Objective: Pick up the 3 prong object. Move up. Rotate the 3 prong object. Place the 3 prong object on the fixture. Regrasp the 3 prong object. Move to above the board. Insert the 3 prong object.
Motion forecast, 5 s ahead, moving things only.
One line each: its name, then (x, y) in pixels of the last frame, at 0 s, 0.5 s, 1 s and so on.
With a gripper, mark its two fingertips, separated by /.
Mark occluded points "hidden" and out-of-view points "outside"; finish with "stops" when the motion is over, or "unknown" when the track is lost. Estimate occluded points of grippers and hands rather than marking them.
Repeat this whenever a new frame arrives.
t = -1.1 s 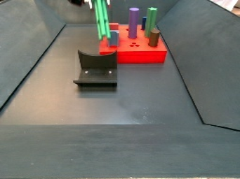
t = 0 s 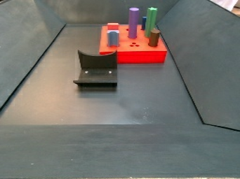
green three-prong peg: hidden hidden hidden hidden hidden (130, 1) (130, 2) (131, 3) (133, 8) (135, 14) (134, 18)
gripper: outside outside outside outside outside outside outside outside outside (131, 2)/(139, 4) (132, 6)/(139, 9)

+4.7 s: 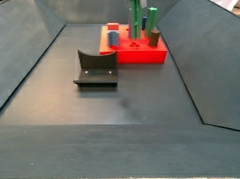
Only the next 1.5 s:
green three-prong peg: (136, 17) (133, 19) (133, 22) (133, 28)
gripper: (133, 4)/(141, 6) (131, 8)/(138, 10) (130, 12)/(138, 14) (132, 18)/(139, 21)

